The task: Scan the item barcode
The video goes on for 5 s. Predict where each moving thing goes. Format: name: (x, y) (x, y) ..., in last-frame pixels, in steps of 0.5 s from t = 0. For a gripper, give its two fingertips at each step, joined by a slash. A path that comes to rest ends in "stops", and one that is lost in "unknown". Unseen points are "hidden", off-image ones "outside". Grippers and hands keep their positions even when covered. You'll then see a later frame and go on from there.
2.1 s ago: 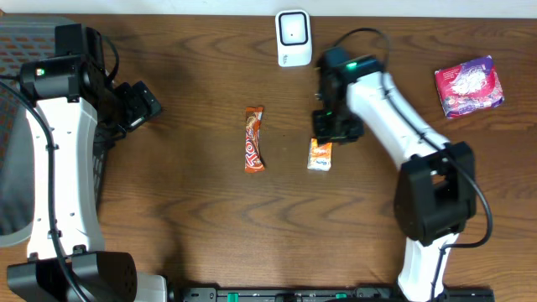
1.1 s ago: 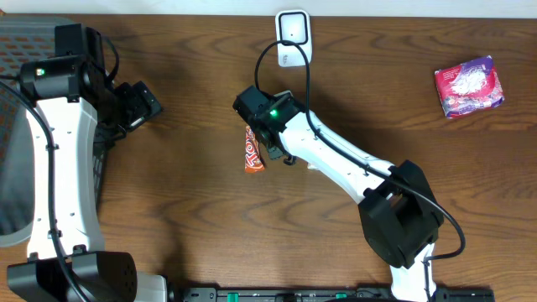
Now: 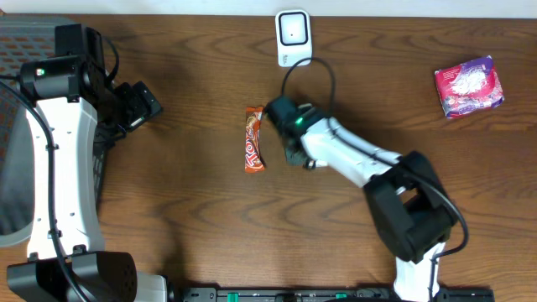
small orange tissue pack: (317, 152) (308, 148) (306, 148) hidden (312, 146) (319, 147) (327, 148) (341, 150) (341, 150) (334, 147) (310, 128)
right gripper: (295, 161)/(312, 134) (298, 135)/(306, 133) (291, 150)/(302, 137) (281, 165)/(299, 135) (287, 163)/(304, 137) (305, 157)/(317, 139) (324, 151)/(330, 140) (349, 144)/(351, 138) (345, 142)/(349, 137) (331, 147)/(334, 142) (310, 129)/(312, 125)

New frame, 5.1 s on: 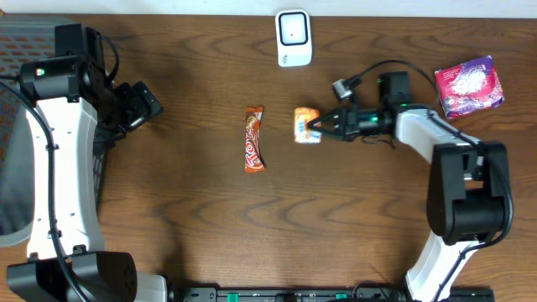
small orange tissue pack: (307, 125) (297, 104) (312, 65) hidden (304, 20) hidden (438, 95) (443, 98) (451, 102) stops
pink and purple packet: (469, 86) (469, 86) (469, 86) (469, 86) (469, 86) (470, 87) (475, 89) (485, 91) (498, 93) stops
right gripper: (307, 127)/(309, 123) (297, 109)/(299, 99) (307, 62)/(309, 45) (300, 39)/(305, 26) (339, 43)/(347, 32) (420, 73)/(424, 56) (430, 91)/(436, 75) (433, 86)/(455, 79) (431, 65)/(478, 74) (314, 99)/(362, 101) (258, 125)/(304, 120)

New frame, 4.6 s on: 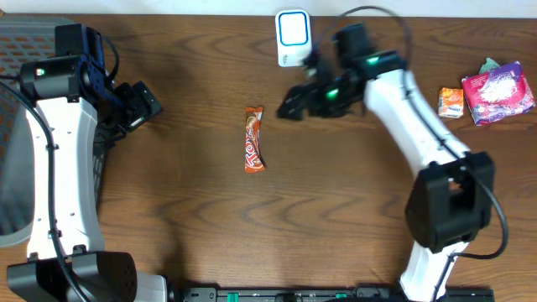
red-orange candy bar: (253, 139) (253, 139) (253, 139) (254, 139) (259, 140) (262, 140) (262, 140) (267, 134) (289, 72) (294, 37) (335, 42)
right gripper: (282, 112)/(329, 111) (249, 130)/(295, 123) (233, 140)/(277, 131) (242, 143)/(270, 138) (255, 146)/(265, 143) (256, 140)/(268, 135) (256, 142)/(268, 135) (262, 138)/(273, 131) (283, 79)/(294, 76) (288, 50)/(300, 48) (329, 54)/(341, 53)

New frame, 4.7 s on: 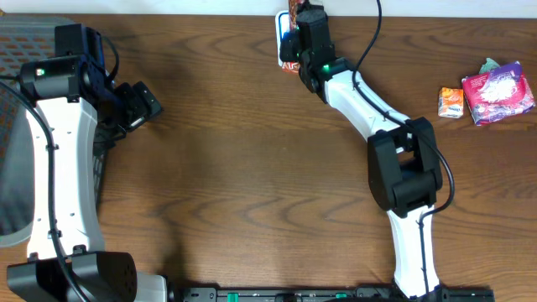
red-orange candy bar: (292, 34) (357, 46) (421, 59) (472, 72) (465, 88) (457, 105) stops
right gripper: (286, 49)/(298, 47) (351, 56)/(362, 56) (415, 64)/(427, 66) (466, 72)/(479, 74) (464, 79)/(480, 82) (462, 86)/(482, 89) (453, 49)/(497, 58) (439, 71)/(489, 84) (419, 123)/(473, 139) (408, 139)/(463, 156) (403, 143)/(457, 159)

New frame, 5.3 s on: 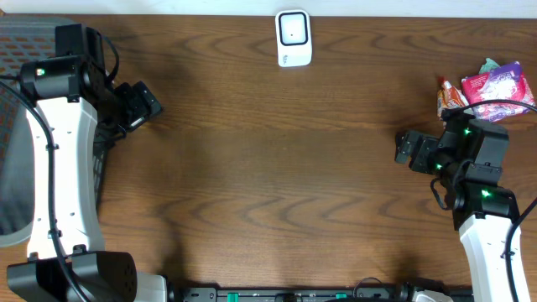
left gripper: (153, 106)/(111, 138) (153, 106)/(111, 138) (153, 106)/(111, 138) (153, 106)/(111, 138) (153, 106)/(111, 138) (153, 106)/(111, 138) (153, 106)/(111, 138) (153, 106)/(111, 138) (155, 118)/(108, 144) (162, 148)/(101, 159) (171, 175)/(102, 177)
right gripper: (401, 144)/(456, 159) (399, 149)/(455, 163) (392, 158)/(444, 163) (385, 167)/(433, 163) (389, 171)/(439, 168) stops

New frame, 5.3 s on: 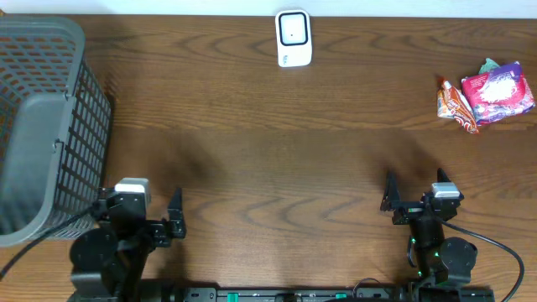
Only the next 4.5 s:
left gripper: (179, 189)/(109, 190) (190, 173)/(137, 166) (196, 168)/(144, 160) (200, 170)/(149, 160) (202, 173)/(153, 162) (201, 174)/(154, 165) (197, 173)/(149, 166) (192, 171)/(145, 168) stops

